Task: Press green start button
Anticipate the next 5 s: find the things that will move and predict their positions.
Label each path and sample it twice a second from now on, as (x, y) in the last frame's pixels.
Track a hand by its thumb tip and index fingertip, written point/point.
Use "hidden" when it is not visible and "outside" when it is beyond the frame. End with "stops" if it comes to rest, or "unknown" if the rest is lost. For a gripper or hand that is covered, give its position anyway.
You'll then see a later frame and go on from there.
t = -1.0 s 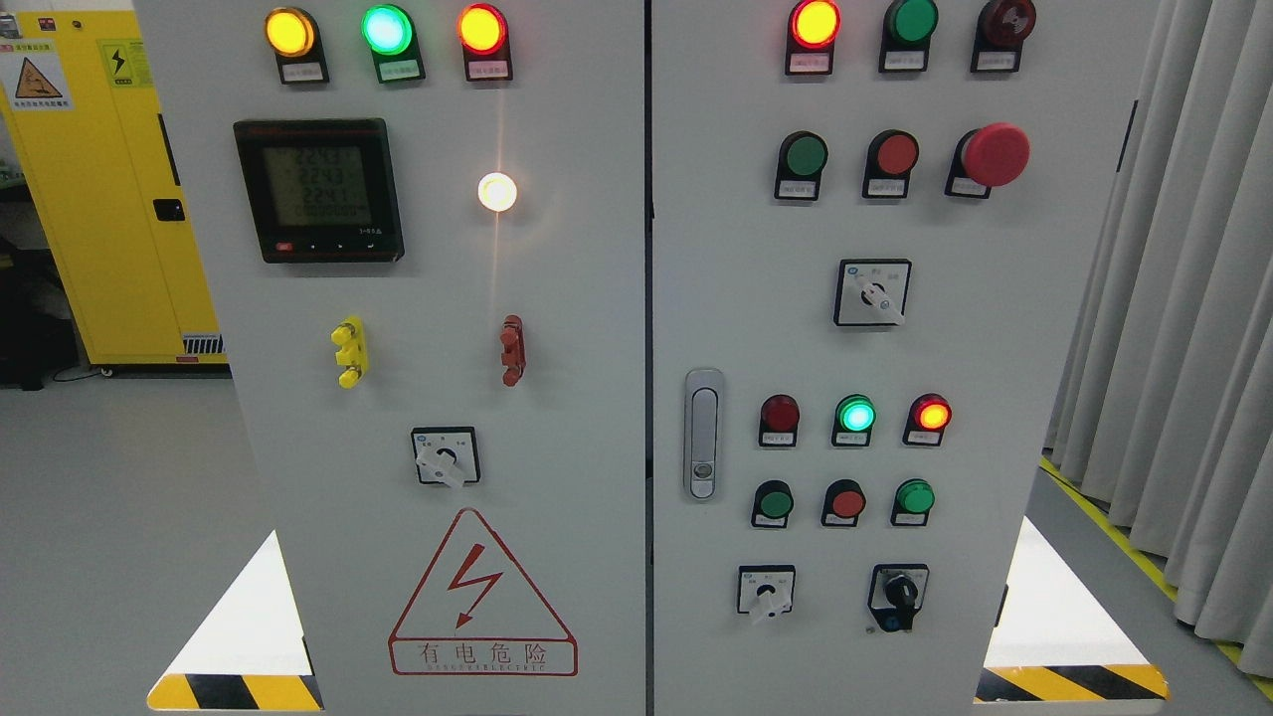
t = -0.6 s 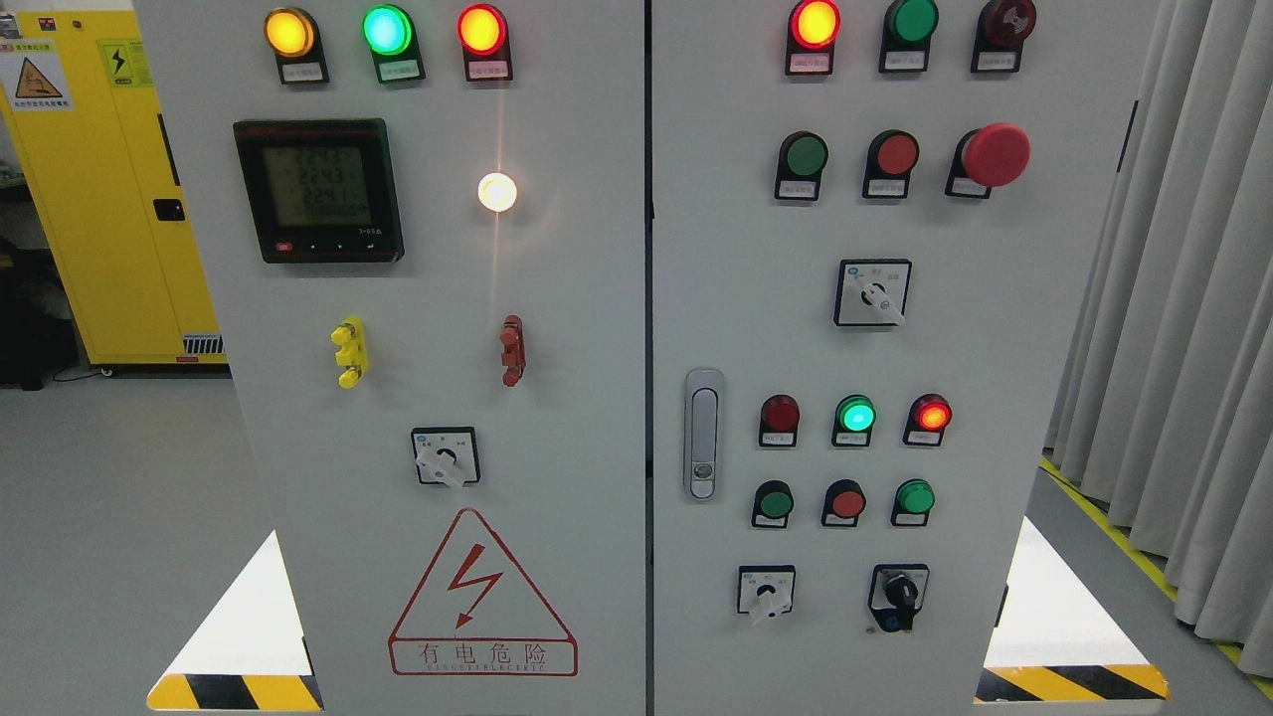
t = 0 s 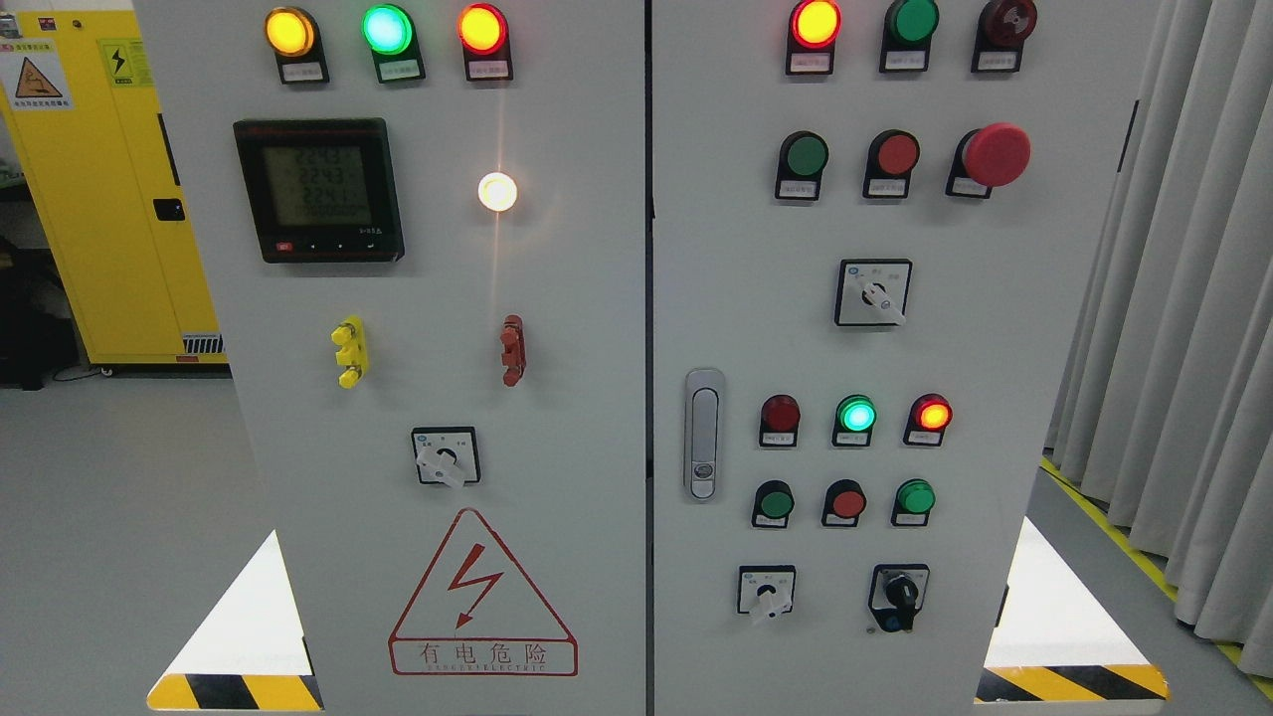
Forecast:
five-fingered robot hand: outside outside outside outside outside (792, 714)/(786, 609) (790, 675)/(780, 554) (787, 649)/(776, 527) (784, 631)/(774, 513) stops

